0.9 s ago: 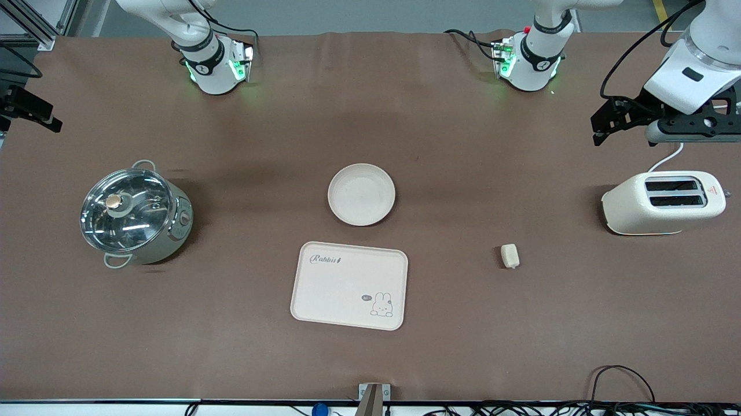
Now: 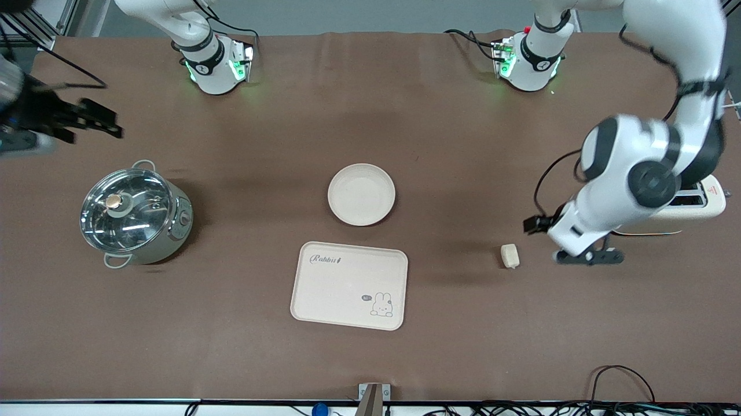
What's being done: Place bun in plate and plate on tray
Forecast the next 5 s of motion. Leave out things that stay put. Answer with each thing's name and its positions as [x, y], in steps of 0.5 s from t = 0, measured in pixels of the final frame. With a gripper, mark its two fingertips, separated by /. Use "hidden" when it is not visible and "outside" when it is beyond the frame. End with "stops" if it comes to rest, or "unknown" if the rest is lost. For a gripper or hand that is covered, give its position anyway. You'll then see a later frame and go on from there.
small white bun: [509, 255] [509, 255] hidden [486, 257] hidden hidden hidden hidden [359, 213] [357, 230] [350, 264]
round cream plate: [361, 194] [361, 194] [361, 194] [361, 194] [361, 194] [361, 194] [361, 194] [362, 195] [365, 197] [366, 214] [360, 247]
robot's left gripper: [531, 230]/[569, 230] [498, 267]/[528, 263] [491, 260]/[508, 258] [473, 252]/[476, 252] [412, 223]/[415, 223] [360, 207]/[368, 204] [345, 214]/[371, 206] [347, 215]/[374, 206] [429, 246]/[464, 242] [537, 237]/[581, 236] [624, 187]/[675, 191]
robot's right gripper: [75, 139]/[119, 134] [175, 179]/[209, 173] [236, 188]/[264, 185] [294, 184]/[319, 183] [306, 185]/[331, 186] [313, 186]/[338, 187] [320, 191]/[344, 192] [328, 194]/[344, 194] [336, 195]/[338, 195] [335, 200]/[336, 200] [329, 236]/[330, 236]

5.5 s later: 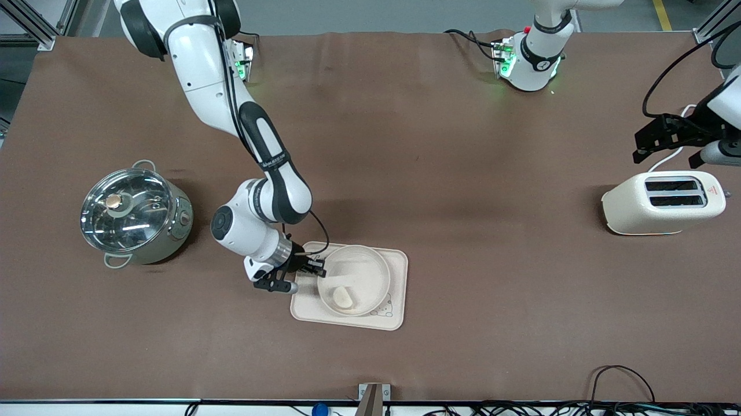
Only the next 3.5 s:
robot's right gripper: [322, 274]/[324, 274] [319, 275]/[321, 275] [310, 274]/[329, 275] [273, 256]/[297, 258] [166, 227]/[195, 228] [77, 176]/[117, 174] [4, 125]/[55, 124] [12, 116]/[64, 113]

